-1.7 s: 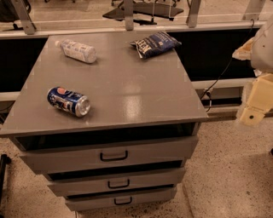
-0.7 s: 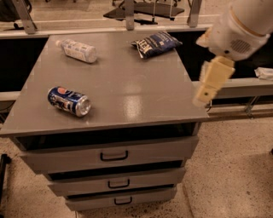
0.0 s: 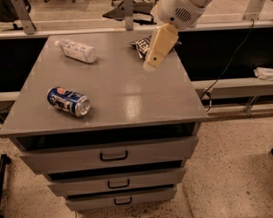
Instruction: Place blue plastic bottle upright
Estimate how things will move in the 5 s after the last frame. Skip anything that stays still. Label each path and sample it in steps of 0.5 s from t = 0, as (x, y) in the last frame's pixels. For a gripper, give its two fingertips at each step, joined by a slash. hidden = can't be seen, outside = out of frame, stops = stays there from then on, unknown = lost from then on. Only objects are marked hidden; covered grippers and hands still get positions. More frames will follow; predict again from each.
robot gripper with yellow fingers: (149, 69)/(149, 60) (140, 67)/(142, 58) (115, 60)/(117, 52) (81, 51)/(85, 44) (59, 44)/(64, 38) (48, 41)/(53, 36) (46, 43)/(50, 36) (47, 46)/(51, 38) (50, 50)/(54, 41) (51, 53)/(56, 43) (52, 57)/(58, 44)

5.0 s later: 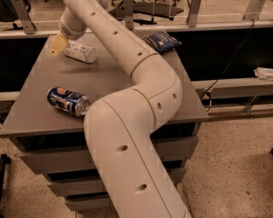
clear plastic water bottle: (78, 51) (78, 51) (78, 51) (78, 51) (78, 51) (78, 51) (78, 51) (78, 51) (77, 52) (81, 42) (89, 29)
robot gripper with yellow fingers: (52, 57)/(58, 44) (54, 58)/(61, 45) (53, 60)/(61, 47) (51, 60)/(60, 47) (49, 56)/(58, 43) (51, 58)/(61, 44) (56, 60)/(67, 45) (64, 61)/(75, 46) (70, 58)/(77, 46) (74, 48)/(82, 37) (82, 35)/(89, 24)

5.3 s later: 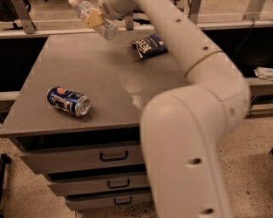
clear plastic water bottle: (95, 18) (105, 21) (107, 22) (111, 23) (118, 23) (120, 24) (125, 27) (137, 29) (146, 29) (157, 30) (162, 34)
robot gripper with yellow fingers: (87, 24)/(95, 15) (97, 26)/(104, 16) (99, 27)/(106, 17) (103, 27)/(110, 18) (110, 28)/(117, 18) (111, 29)/(119, 19) (116, 32)/(124, 23) (129, 35)/(139, 26) (139, 37)/(149, 28) (150, 38)/(161, 30) (156, 41)/(167, 34)

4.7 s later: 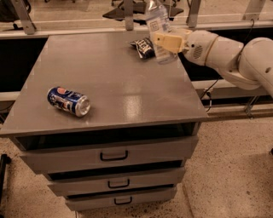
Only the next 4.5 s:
clear plastic water bottle: (160, 31) (163, 35) (166, 39) (168, 45) (167, 53) (168, 60) (171, 62) stops
robot gripper with yellow fingers: (154, 38)/(165, 30) (157, 43)/(168, 35) (161, 48)/(172, 40) (163, 55)/(174, 46) (163, 63)/(174, 55) (164, 71)/(175, 62) (166, 74)/(178, 65) (171, 78)/(182, 67) (184, 86)/(192, 68) (196, 94)/(203, 69)

